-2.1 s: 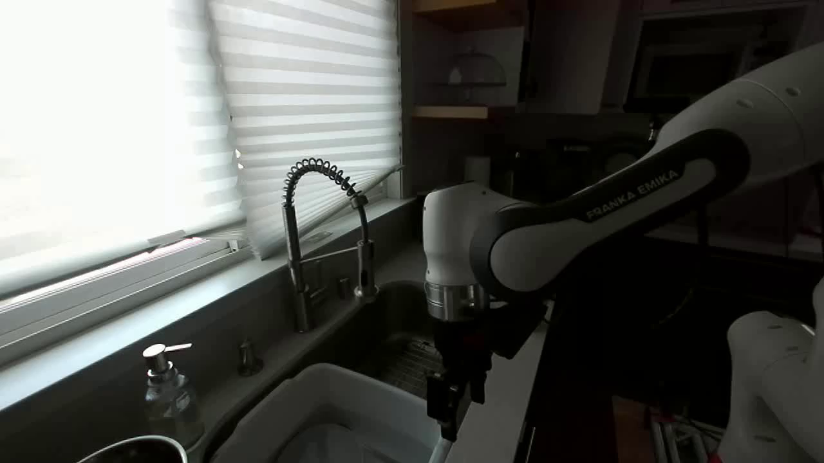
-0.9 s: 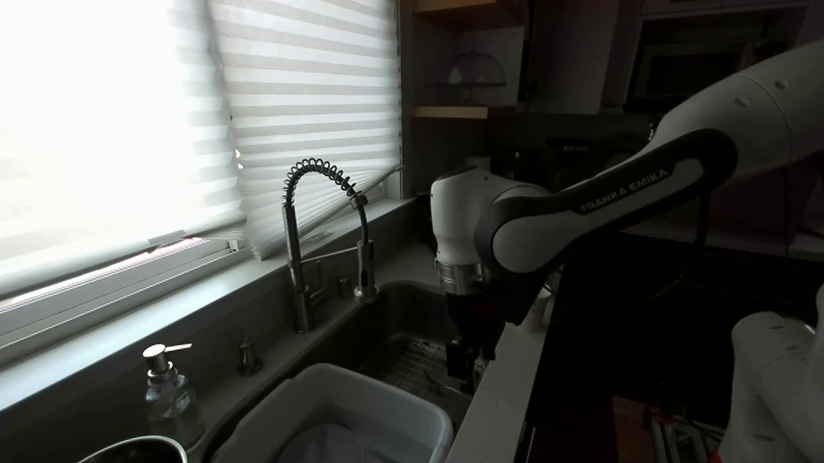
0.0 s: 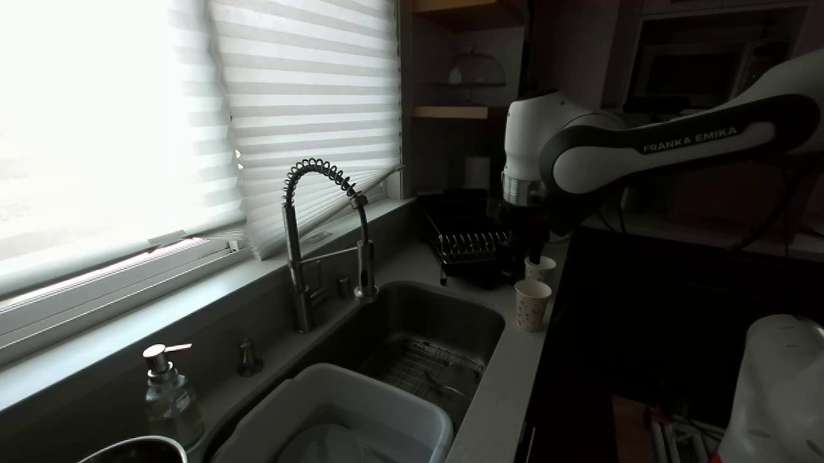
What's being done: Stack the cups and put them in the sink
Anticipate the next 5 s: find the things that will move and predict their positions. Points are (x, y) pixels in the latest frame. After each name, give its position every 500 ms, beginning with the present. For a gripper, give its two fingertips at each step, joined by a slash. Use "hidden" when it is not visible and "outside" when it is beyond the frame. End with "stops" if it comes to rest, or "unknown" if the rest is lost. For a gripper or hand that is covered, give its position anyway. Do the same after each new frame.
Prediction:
patterned paper cup: (532, 306) (532, 306) (532, 306) (532, 306) (532, 306) (532, 306) (534, 306) (540, 299) (534, 258) (548, 220) (556, 230)
gripper: (533, 262)/(511, 282) (537, 258)/(517, 278) (560, 252)/(545, 269) (570, 262)/(554, 277) (566, 266)/(547, 279) (565, 275)/(544, 288) (560, 287)/(548, 294) (553, 287)/(551, 288) (548, 246)/(547, 246) (564, 205)/(563, 205) (575, 218)/(573, 218)

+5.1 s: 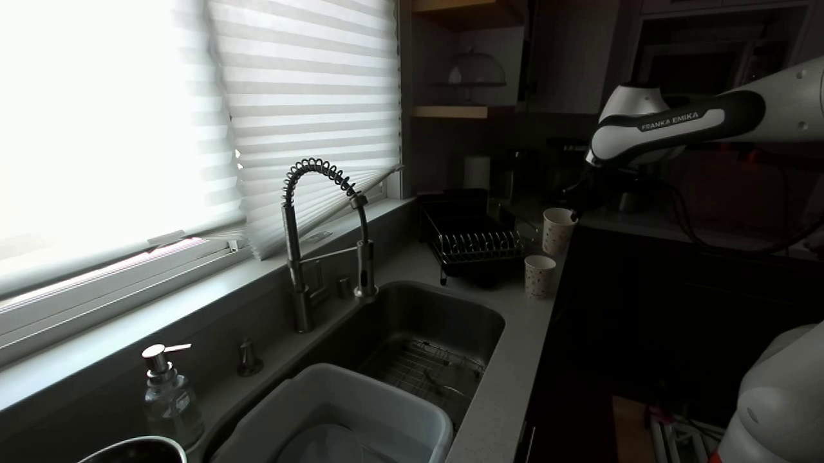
patterned paper cup: (558, 232) (553, 240) (549, 244) (545, 255) (541, 274) (540, 274) (539, 274) (536, 276) (527, 275) (505, 268) (496, 266)
patterned paper cup: (539, 277) (539, 277) (539, 277) (539, 277) (539, 277) (539, 277) (539, 277) (536, 279) (527, 278) (504, 270) (494, 268)
gripper: (575, 220)/(574, 220) (570, 230)/(569, 230) (565, 232)/(564, 232) (566, 239)/(559, 238) (575, 249)/(551, 247) (579, 261)/(549, 259) (576, 270)/(550, 270) (563, 274)/(554, 273) (543, 272)/(542, 272) (508, 260)/(507, 260) (511, 260)/(510, 260)

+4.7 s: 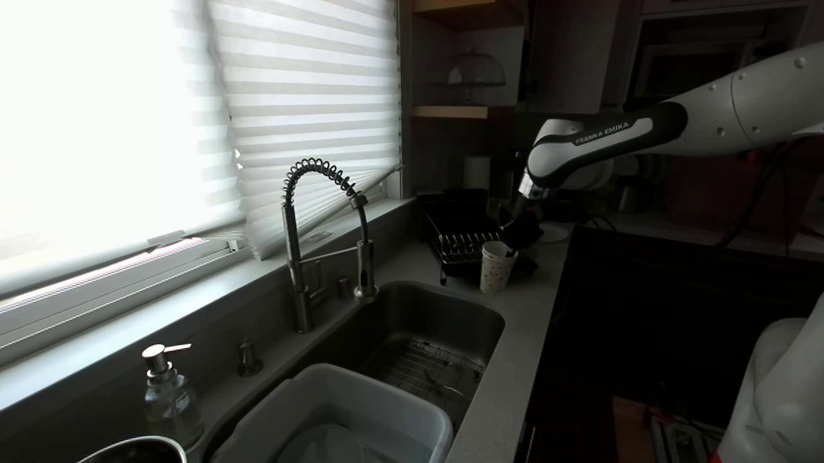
patterned paper cup: (497, 265) (495, 266) (471, 291) (455, 326) (451, 338) (446, 350) (445, 359) (448, 364) (451, 366) (461, 362) (468, 360)
patterned paper cup: (496, 268) (493, 269) (470, 295) (454, 330) (451, 341) (446, 352) (445, 362) (448, 367) (451, 368) (461, 365) (467, 363)
gripper: (511, 260)/(509, 260) (510, 260)/(509, 261) (485, 281)/(484, 281) (465, 319)/(464, 319) (462, 328)/(461, 329) (452, 335)/(451, 335) (455, 351)/(454, 351) (463, 351)/(454, 354) (467, 337)/(445, 345) (462, 310)/(440, 318) (467, 276)/(443, 283)

